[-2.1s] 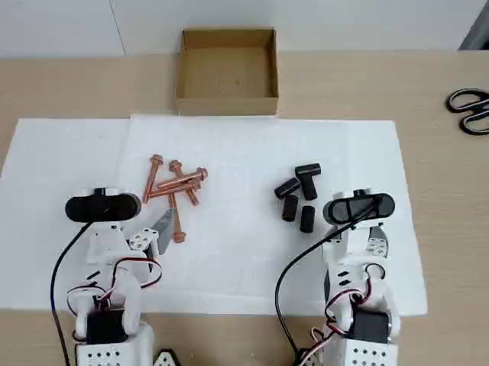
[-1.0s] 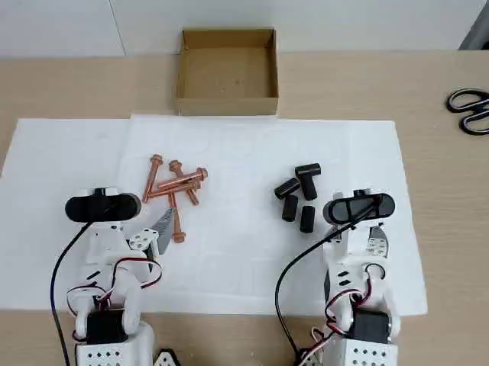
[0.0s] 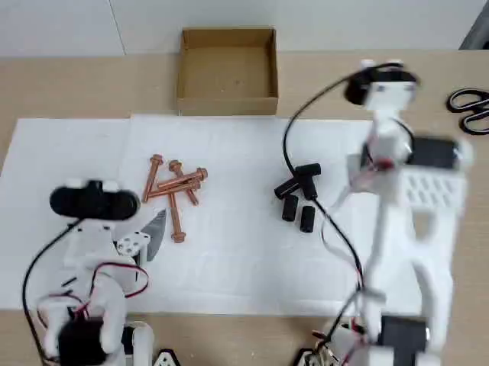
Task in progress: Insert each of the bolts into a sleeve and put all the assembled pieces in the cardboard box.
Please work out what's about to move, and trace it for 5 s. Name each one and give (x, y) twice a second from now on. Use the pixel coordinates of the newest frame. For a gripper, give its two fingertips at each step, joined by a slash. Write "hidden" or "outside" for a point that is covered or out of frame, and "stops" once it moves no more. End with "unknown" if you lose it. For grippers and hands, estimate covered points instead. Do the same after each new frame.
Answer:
copper bolt: (152, 178) (152, 178) (152, 178) (152, 178) (152, 178) (152, 178) (152, 178) (150, 177) (146, 166) (143, 137) (156, 112)
black sleeve: (307, 219) (307, 219) (310, 215) (314, 208) (319, 201) (320, 192) (320, 193) (320, 193) (321, 191) (325, 180) (329, 176)
left gripper: (116, 201)/(166, 210) (113, 192)/(167, 199) (117, 194)/(169, 199) (118, 194)/(171, 200) (118, 194)/(173, 201) (127, 176)/(171, 184) (128, 168)/(161, 174) (137, 169)/(160, 173) (142, 162)/(153, 165) (138, 130)/(150, 132) (149, 103)/(165, 105)
right gripper: (351, 156)/(384, 159) (308, 193)/(337, 192) (301, 200)/(326, 198) (306, 200)/(327, 198) (310, 199)/(327, 197) (311, 191)/(329, 189) (311, 192)/(329, 190) (311, 192)/(329, 190) (312, 190)/(329, 188) (315, 180)/(334, 178) (319, 177)/(338, 173)

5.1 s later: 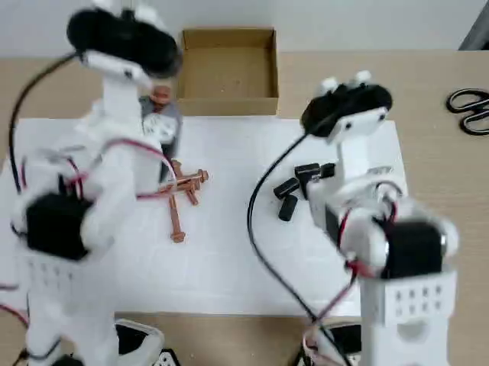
copper bolt: (159, 108) (186, 131) (224, 147) (249, 163) (257, 176) (258, 188) (261, 209) (278, 207) (294, 201) hidden (260, 66)
black sleeve: (329, 175) hidden hidden hidden hidden hidden hidden hidden hidden hidden (260, 68)
left gripper: (151, 98)/(168, 99) (180, 122)/(197, 120) (219, 140)/(235, 137) (243, 157)/(261, 155) (251, 171)/(268, 169) (252, 181)/(269, 181) (237, 185)/(272, 200) (198, 183)/(247, 193) (161, 184)/(221, 186) (158, 192)/(219, 195) (158, 192)/(219, 195)
right gripper: (319, 177)/(339, 172) (279, 201)/(297, 194) (264, 206)/(281, 200) (260, 209)/(277, 203) (257, 212)/(274, 206) (257, 213)/(274, 207) (256, 214)/(273, 208) (271, 208)/(288, 202) (283, 189)/(300, 183) (268, 121)/(285, 116) (253, 66)/(270, 61)

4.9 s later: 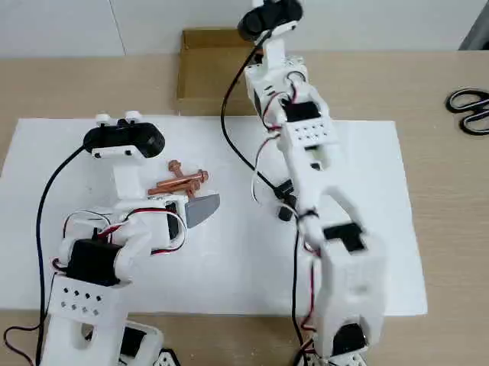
copper bolt: (261, 64) (257, 72) (254, 80) (253, 83) stops
black sleeve: (261, 66) (258, 75) (255, 85) (254, 90) stops
left gripper: (158, 192)/(219, 195) (158, 192)/(219, 195) (158, 192)/(219, 195) (157, 194)/(219, 198) (156, 198)/(218, 202) (155, 202)/(218, 206) (154, 205)/(218, 210) (154, 207)/(218, 214) (154, 210)/(217, 219) (130, 189)/(193, 201) (136, 178)/(181, 201)
right gripper: (253, 66)/(269, 61) (252, 67)/(273, 62) (252, 69)/(278, 64) (256, 97)/(285, 91) (264, 143)/(293, 136) (272, 188)/(301, 182) (274, 208)/(303, 201) (272, 213)/(302, 204) (274, 213)/(295, 205) (281, 208)/(300, 202) (302, 201)/(320, 196)

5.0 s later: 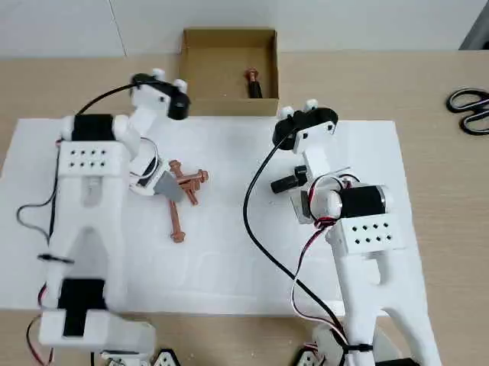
copper bolt: (183, 180) (183, 180) (183, 180) (183, 180) (183, 181) hidden hidden hidden (179, 131) (187, 120) (196, 108)
black sleeve: hidden hidden hidden hidden hidden hidden hidden hidden (323, 173) (314, 178) (306, 184)
left gripper: (136, 178)/(181, 201) (150, 170)/(188, 191) (164, 162)/(196, 181) (179, 166)/(205, 182) (186, 172)/(202, 186) (193, 164)/(201, 175) (190, 145)/(199, 156) (178, 132)/(191, 140) (180, 118)/(195, 124) (185, 108)/(203, 112) (191, 98)/(210, 101)
right gripper: (302, 201)/(320, 196) (302, 201)/(320, 196) (302, 201)/(320, 196) (302, 201)/(320, 196) (301, 201)/(320, 196) (301, 201)/(320, 196) (305, 195)/(324, 191) (312, 183)/(332, 177) (313, 178)/(333, 171) (305, 184)/(324, 177) (296, 189)/(315, 183)

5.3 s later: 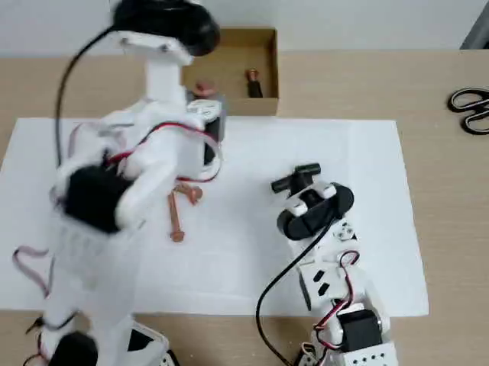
copper bolt: (201, 101) (216, 100) (232, 98) (250, 98) (270, 106) (273, 105) (266, 101) (276, 112) (274, 130) (273, 150) (275, 157)
black sleeve: (301, 187) (292, 178) (284, 169) (276, 162) stops
left gripper: (194, 92)/(214, 94) (210, 91)/(231, 89) (225, 89)/(247, 85) (243, 89)/(266, 83) (263, 96)/(288, 91) (266, 94)/(291, 90) (259, 88)/(283, 85) (269, 101)/(293, 98) (265, 120)/(289, 120) (253, 132)/(282, 135) (226, 120)/(275, 129)
right gripper: (291, 193)/(310, 186) (282, 185)/(301, 178) (274, 177)/(293, 169) (266, 170)/(285, 163) stops

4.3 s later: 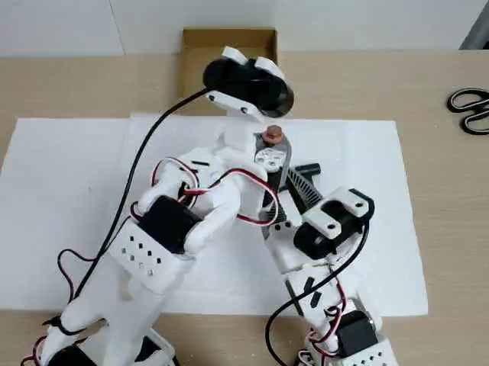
copper bolt: (273, 147) (275, 155) (278, 162) (281, 87) hidden hidden hidden (234, 83) stops
black sleeve: (274, 164) (275, 164) (277, 164) (281, 89) hidden hidden hidden (234, 83) stops
left gripper: (262, 136)/(284, 137) (235, 124)/(278, 131) (202, 111)/(264, 125) (120, 128)/(191, 132) (104, 154)/(173, 159) (105, 163)/(173, 171) (104, 165)/(172, 174) (104, 168)/(172, 178) (108, 187)/(172, 196) (111, 191)/(173, 204) (113, 197)/(175, 209)
right gripper: (264, 172)/(284, 164) (265, 171)/(285, 164) (268, 170)/(287, 163) (272, 97)/(291, 88) (236, 61)/(253, 54) (234, 64)/(254, 57) (257, 68)/(283, 62) (280, 75)/(311, 69) (299, 109)/(331, 103) (305, 169)/(333, 167) (289, 186)/(315, 185)

